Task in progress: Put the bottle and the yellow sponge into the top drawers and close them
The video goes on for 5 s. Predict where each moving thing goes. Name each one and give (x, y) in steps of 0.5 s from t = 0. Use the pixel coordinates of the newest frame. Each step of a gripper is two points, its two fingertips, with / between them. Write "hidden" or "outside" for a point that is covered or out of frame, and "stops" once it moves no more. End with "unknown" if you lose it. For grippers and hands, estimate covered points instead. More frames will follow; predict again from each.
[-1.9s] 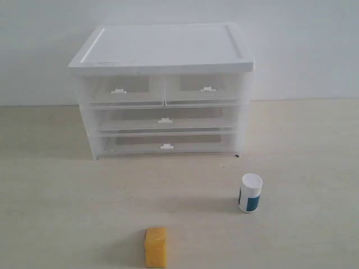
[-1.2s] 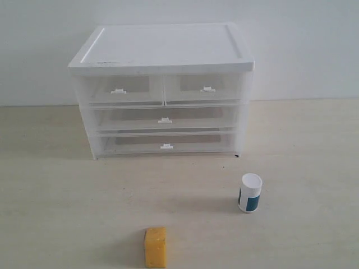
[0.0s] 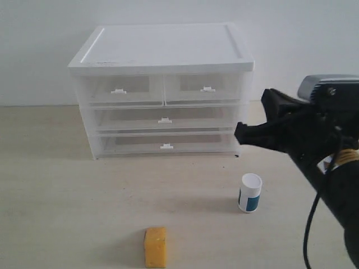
small clear plastic drawer: (204, 87) (204, 87) (204, 87) (204, 87) (205, 89) (207, 94) (209, 98) (213, 107) stops
robot's right gripper: (266, 96)/(266, 96) (220, 115)/(225, 115) (196, 99)/(230, 96) (193, 96)/(226, 95) (198, 93)/(223, 94) (196, 96)/(210, 96) (200, 110)/(215, 108) (207, 128)/(223, 126) (192, 146)/(226, 142) (174, 188)/(207, 169) (202, 242)/(226, 220)

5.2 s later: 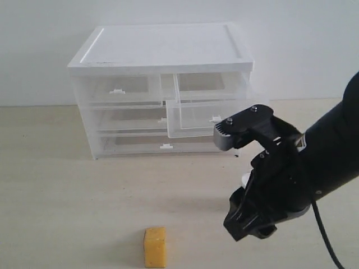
white bottle with teal label: (250, 193) (250, 193) (250, 193) (250, 193) (250, 189) (251, 182) (233, 150) (212, 88) (212, 78) (208, 85) (203, 98)
robot's right gripper: (228, 231)/(252, 209) (254, 203)/(290, 178) (234, 201)/(268, 180) (229, 197)/(256, 181) (232, 199)/(252, 187) (241, 184)/(256, 173) (230, 156)/(244, 141) (202, 81)/(219, 72) (203, 70)/(219, 73) (200, 70)/(216, 76) (193, 79)/(218, 89)

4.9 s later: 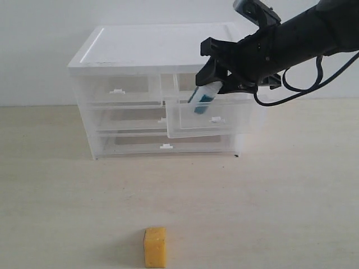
white bottle with teal label: (205, 96) (195, 104) (195, 104) (195, 104) (195, 104) (195, 104) (197, 104) (200, 104) (193, 106) (205, 106) (218, 111)
robot's right gripper: (195, 80)/(216, 88) (207, 53)/(220, 54) (201, 82)/(201, 82) (201, 85)/(202, 85) (201, 84)/(202, 84) (191, 84)/(192, 84) (201, 83)/(201, 82) (238, 69)/(239, 69) (190, 84)/(191, 84) (210, 84)/(210, 84) (245, 73)/(245, 72)

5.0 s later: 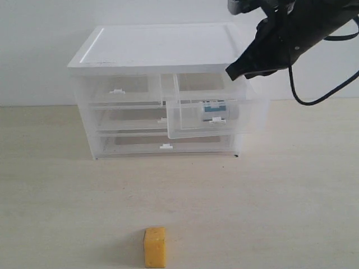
white bottle with teal label: (218, 111) (218, 111) (218, 111) hidden hidden (209, 91) (205, 83) stops
small clear plastic drawer: (213, 108) (213, 108) (213, 108) (208, 100) (208, 99) (206, 92) (204, 87) stops
robot's right gripper: (245, 73)/(245, 72) (233, 99)/(234, 99) (202, 133)/(203, 133) (194, 111)/(195, 111) (198, 125)/(199, 124) (200, 94)/(200, 94) (198, 83)/(198, 82) (238, 103)/(239, 103) (352, 69)/(353, 69) outside outside

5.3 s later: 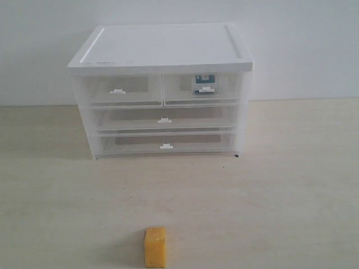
robot's left gripper: outside outside outside outside outside outside outside outside (36, 106)/(39, 106) (99, 105)/(102, 106) (96, 100)/(133, 102)

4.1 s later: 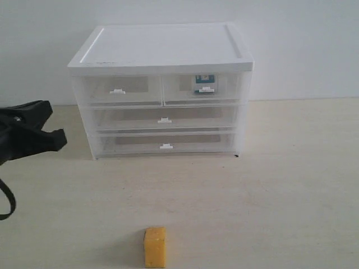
small clear plastic drawer: (121, 89) (121, 89) (121, 89) (121, 89) (121, 89) (121, 89) (113, 100) (108, 110) (110, 110) stops
robot's left gripper: (45, 107)/(47, 107) (101, 108)/(111, 109) (95, 98)/(133, 100) (100, 95)/(135, 96) (103, 90)/(129, 91) (111, 93)/(127, 94) (105, 111)/(122, 112) (97, 127)/(115, 128) (103, 128)/(134, 130) (103, 157)/(143, 161) (96, 193)/(135, 206)

